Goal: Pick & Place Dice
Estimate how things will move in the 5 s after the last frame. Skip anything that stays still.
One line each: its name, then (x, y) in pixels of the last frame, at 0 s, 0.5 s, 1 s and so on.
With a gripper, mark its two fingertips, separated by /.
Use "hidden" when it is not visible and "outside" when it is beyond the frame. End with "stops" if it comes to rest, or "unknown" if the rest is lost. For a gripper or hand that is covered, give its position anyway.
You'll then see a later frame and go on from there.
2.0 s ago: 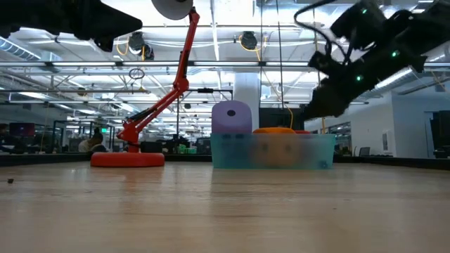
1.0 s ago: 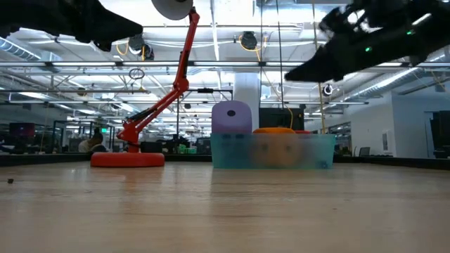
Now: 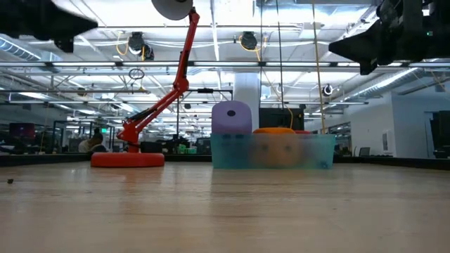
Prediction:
robot's left gripper: (95, 26)/(95, 25) (96, 30)/(96, 30) (97, 38)/(97, 38) (97, 38)/(97, 38) (102, 43)/(102, 43) (106, 47)/(105, 46) stops
robot's right gripper: (328, 49)/(328, 49) (343, 47)/(343, 47) (343, 73)/(343, 73) (339, 78)/(339, 78) (340, 71)/(340, 71) stops

